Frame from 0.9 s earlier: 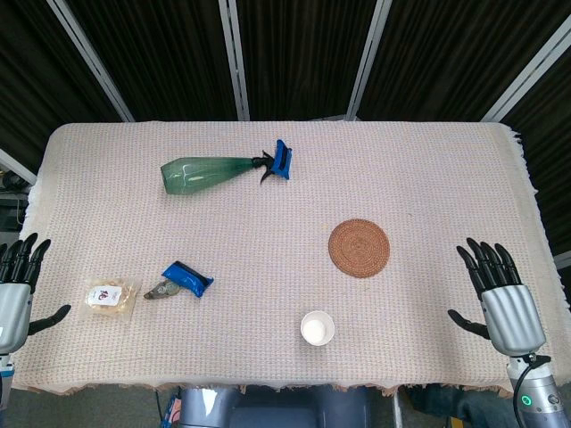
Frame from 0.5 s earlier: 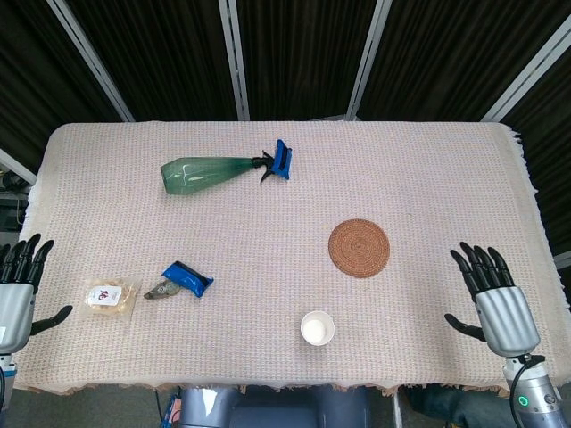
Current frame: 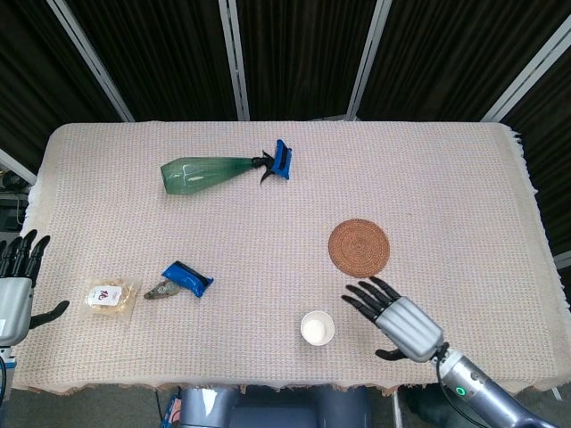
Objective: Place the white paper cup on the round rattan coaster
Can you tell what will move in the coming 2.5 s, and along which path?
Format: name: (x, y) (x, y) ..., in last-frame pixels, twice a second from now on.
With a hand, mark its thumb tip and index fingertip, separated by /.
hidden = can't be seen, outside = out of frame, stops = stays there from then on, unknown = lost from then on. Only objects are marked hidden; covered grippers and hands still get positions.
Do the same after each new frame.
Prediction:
white paper cup: (317, 328) (317, 328) (318, 317) (339, 281) (369, 247) (372, 239)
left robot hand: (68, 302)/(49, 236) (57, 301)/(35, 236) (59, 302)/(38, 236) (61, 302)/(41, 236) stops
right robot hand: (376, 352)/(342, 297) (342, 359)/(296, 315) (329, 338)/(298, 300) (341, 295)/(324, 260) (367, 259)/(359, 224) (372, 260)/(363, 212)

